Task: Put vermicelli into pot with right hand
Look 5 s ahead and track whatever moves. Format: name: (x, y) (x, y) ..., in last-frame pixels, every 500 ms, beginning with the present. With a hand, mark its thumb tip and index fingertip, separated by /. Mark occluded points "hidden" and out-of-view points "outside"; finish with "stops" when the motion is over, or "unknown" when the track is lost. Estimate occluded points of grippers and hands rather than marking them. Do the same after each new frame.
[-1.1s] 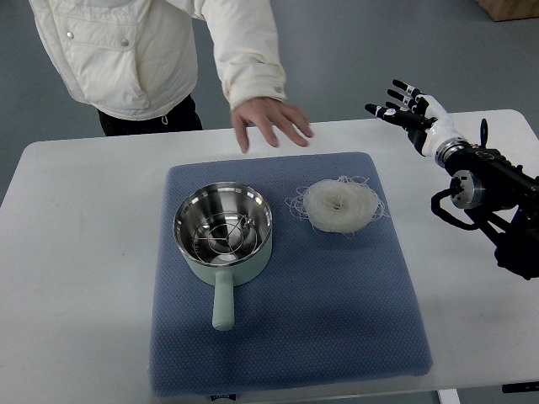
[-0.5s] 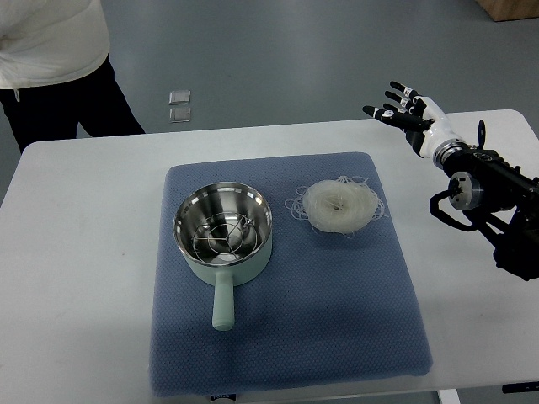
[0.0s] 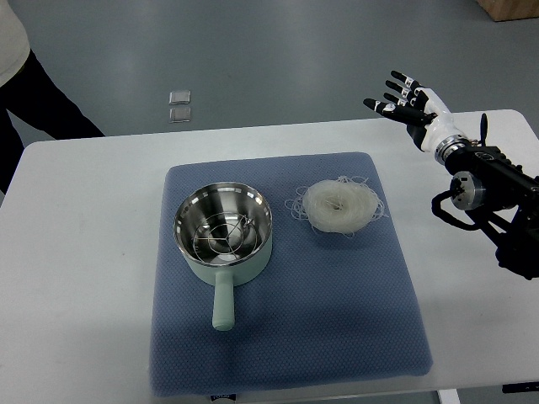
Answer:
white vermicelli bundle: (339, 205) (339, 205) (339, 205) (339, 205) (339, 205) (338, 209) (339, 204) (306, 186) (250, 161) (220, 188) (221, 208)
white and black robot hand: (365, 102)/(392, 73) (372, 104)/(401, 77) (366, 94)/(393, 62) (347, 164)/(328, 115) (357, 207)/(319, 164) (359, 223)/(320, 184) (355, 215)/(323, 184) (324, 190)/(292, 161) (273, 165)/(237, 130) (242, 189)/(203, 157) (267, 174)/(238, 140)

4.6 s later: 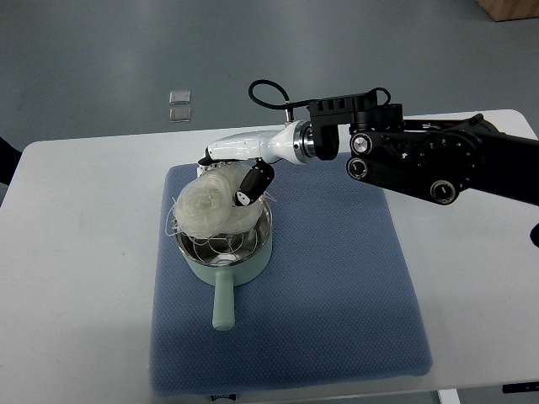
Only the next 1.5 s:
white vermicelli bundle: (218, 202) (222, 210) (225, 218) (229, 226)
white and black robot hand: (238, 202)/(200, 172) (274, 167)/(249, 132) (310, 133)/(298, 92) (346, 98)/(347, 52)

